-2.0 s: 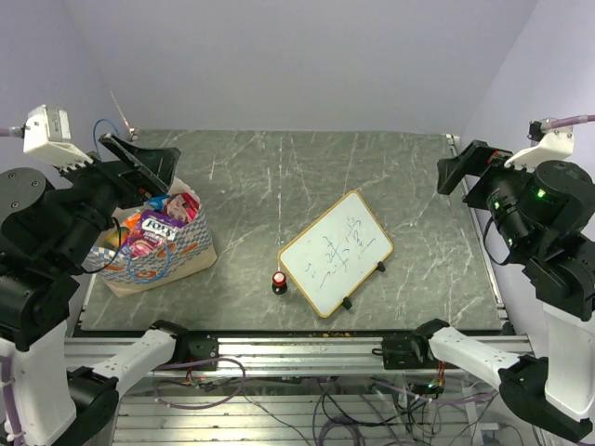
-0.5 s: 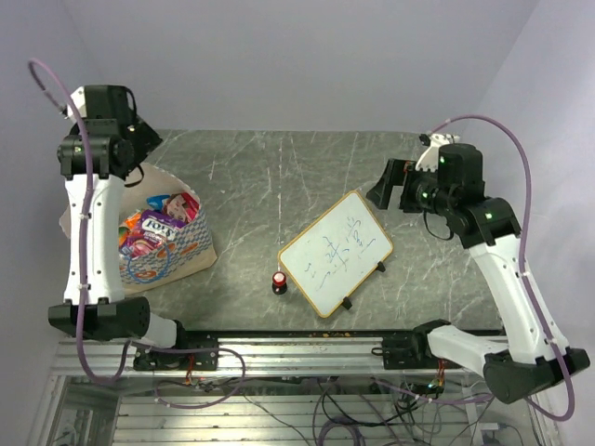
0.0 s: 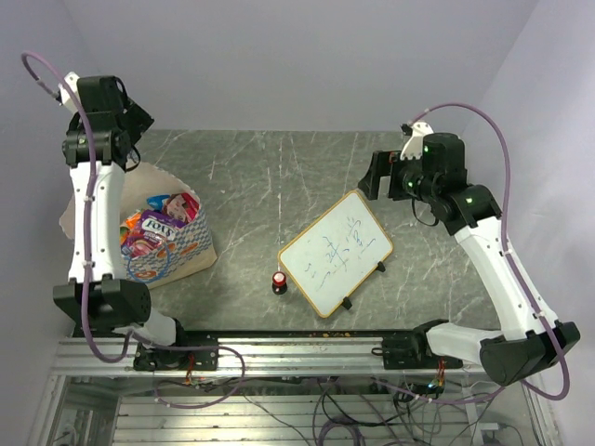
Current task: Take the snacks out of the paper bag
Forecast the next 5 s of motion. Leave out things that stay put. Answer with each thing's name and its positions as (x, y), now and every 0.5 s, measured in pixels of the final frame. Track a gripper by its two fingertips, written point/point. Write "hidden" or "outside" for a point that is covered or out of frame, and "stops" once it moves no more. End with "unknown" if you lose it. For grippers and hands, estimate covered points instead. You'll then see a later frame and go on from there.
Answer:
checkered paper bag: (145, 230) (147, 227) (159, 220) (182, 212) (198, 206) (202, 202) (202, 202) (202, 202) (207, 203) (216, 204) (226, 202)
purple Fox's candy packet: (152, 233) (154, 233) (162, 228) (179, 216) (193, 213) (196, 212) (196, 212) (196, 212) (198, 211) (201, 208) (216, 207)
orange snack packet: (130, 230) (134, 227) (150, 219) (183, 201) (202, 197) (206, 196) (206, 196) (206, 196) (208, 195) (213, 194) (230, 193)
robot's left gripper: (116, 147)/(140, 122) (126, 123)/(139, 111) (174, 114)/(174, 114) (255, 125)/(255, 125) (276, 135)/(281, 132) (215, 140)/(243, 130) (163, 176)/(199, 163) (121, 219)/(157, 196) (134, 233)/(167, 208) (151, 211)/(182, 187) (144, 202)/(176, 177)
robot's right gripper: (360, 184)/(393, 181) (366, 180)/(400, 175) (364, 171)/(399, 167) (354, 167)/(386, 166) (322, 169)/(350, 169) (276, 161)/(301, 164) (243, 151)/(267, 155) (225, 133)/(240, 137) (243, 132)/(244, 132) (276, 137)/(277, 137) (289, 135)/(290, 135)

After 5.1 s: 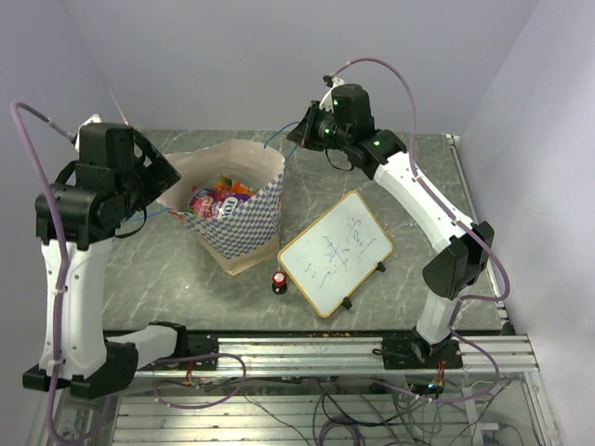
checkered paper bag: (227, 202) (227, 201) (224, 201) (220, 202) (203, 214) (195, 215) (197, 216) (192, 206) (186, 197) (192, 207) (197, 211)
purple Fox's candy packet: (218, 207) (218, 207) (215, 207) (210, 207) (195, 215) (192, 213) (198, 212) (204, 202) (204, 198) (207, 202) (210, 205)
orange snack packet: (232, 192) (232, 192) (231, 194) (228, 197) (215, 207) (211, 212) (211, 213) hidden (189, 199) (192, 205) (197, 208)
robot's left gripper: (141, 199)/(173, 174) (132, 231)/(157, 201) (138, 231)/(151, 205) (128, 206)/(128, 206) (114, 168)/(114, 168) (145, 135)/(145, 135) (169, 150)/(169, 150) (175, 111)/(175, 111) (187, 128)/(187, 128) (192, 149)/(192, 149) (192, 157)/(192, 157)
robot's right gripper: (289, 136)/(290, 136) (288, 138)/(289, 138) (287, 140)/(288, 140) (284, 142)/(285, 142) (252, 156)/(253, 156) (236, 182)/(237, 182) (235, 212)/(236, 212) (217, 199)/(218, 199) (229, 218)/(230, 217) (243, 232)/(245, 231) (269, 206)/(298, 189)

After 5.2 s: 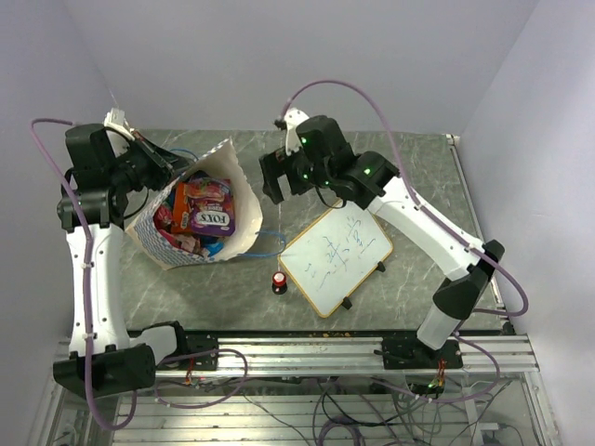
purple Fox's candy packet: (211, 206) (212, 208) (212, 209) (212, 209) (212, 209) (211, 213) (209, 216) (227, 200) (266, 167) (316, 137) (322, 166)
robot's left gripper: (193, 161)/(193, 161) (194, 168)/(194, 168) (193, 163)/(193, 163) (194, 166)/(194, 166) (193, 172)/(193, 172) (191, 174)/(191, 174) (189, 172)/(189, 172) (186, 167)/(186, 167) (187, 166)/(187, 166) (190, 169)/(190, 169) (188, 164)/(188, 164)
robot's right gripper: (264, 191)/(295, 173) (211, 211)/(228, 202) (190, 226)/(216, 216) (193, 218)/(216, 210) (204, 212)/(205, 211) (204, 213)/(205, 212) (201, 211)/(202, 211) (215, 216)/(216, 215) (270, 164)/(272, 164) (315, 132)/(316, 132) (319, 163)/(320, 163)

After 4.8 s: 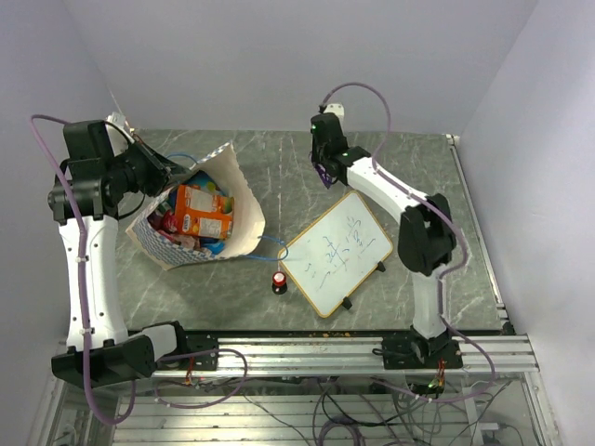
purple Fox's candy packet: (324, 160) (320, 173) stops
orange snack packet: (204, 212) (204, 212) (204, 212) (204, 212) (204, 215) (205, 217) (205, 218) (208, 214) (210, 214) (207, 212) (215, 220)
robot's left gripper: (190, 171)/(190, 171) (187, 163)/(187, 163) (189, 166)/(189, 166) (192, 171)/(192, 171) (195, 176)/(195, 176) (195, 177)/(195, 177) (198, 180)/(198, 180) (196, 184)/(196, 184) (197, 188)/(197, 188) (198, 183)/(198, 183) (195, 177)/(195, 177)
robot's right gripper: (320, 151)/(321, 151) (314, 162)/(318, 162) (302, 165)/(323, 164) (260, 214)/(281, 205) (218, 242)/(233, 220) (199, 239)/(218, 211) (187, 234)/(210, 212) (198, 218)/(200, 215) (204, 216)/(205, 215) (203, 217)/(204, 216) (210, 219)/(210, 218)

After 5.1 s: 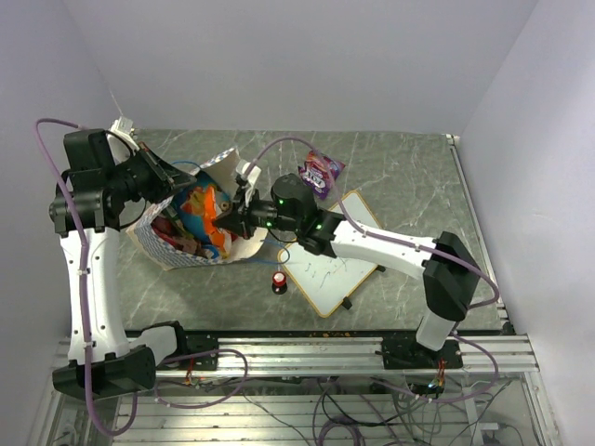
checkered paper bag: (200, 215) (200, 214) (200, 214) (202, 215) (203, 216) (203, 218) (202, 215) (204, 223) stops
orange snack packet: (216, 221) (259, 163) (302, 119) (335, 157) (326, 169) (331, 172) stops
large blue snack packet: (202, 208) (202, 208) (202, 207) (203, 207) (203, 207) (205, 209) (204, 208) (207, 211) (209, 214) stops
robot's right gripper: (213, 221)/(213, 220) (231, 173)/(232, 172) (303, 112)/(305, 111) (331, 146)/(332, 145) (313, 157)/(316, 156) (301, 162)/(319, 156) (266, 178)/(282, 168) (217, 236)/(226, 216) (206, 239)/(220, 217) (181, 221)/(202, 204) (189, 210)/(197, 206)

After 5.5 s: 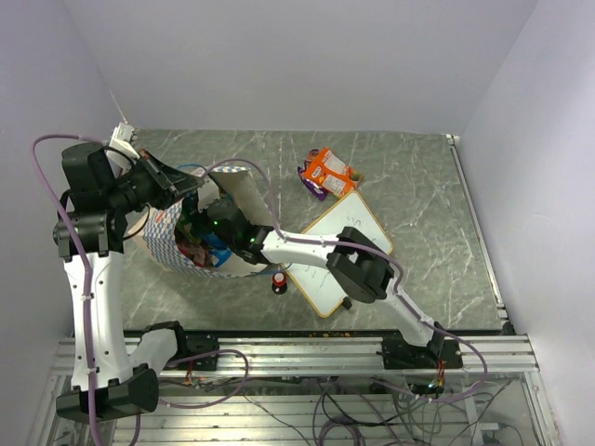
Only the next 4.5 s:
checkered paper bag: (205, 223) (203, 221) (203, 219) (203, 220) (203, 220) (203, 218) (203, 217) (201, 214) stops
large blue snack packet: (208, 220) (209, 223) (204, 224) (203, 224) (221, 213) (259, 190) (306, 131) (341, 142) (339, 166) (324, 172)
robot's left gripper: (202, 180)/(202, 180) (198, 174)/(198, 174) (193, 174)/(193, 174) (192, 171)/(192, 171) (192, 168)/(192, 168) (191, 164)/(191, 164) stops
robot's right gripper: (195, 210)/(196, 209) (194, 212)/(195, 211) (188, 204)/(189, 203) (187, 199)/(188, 198) (204, 189)/(205, 188) (250, 171)/(251, 170) (311, 98)/(312, 98) (356, 109)/(357, 109) (340, 135)/(342, 135) (312, 147)/(313, 147)

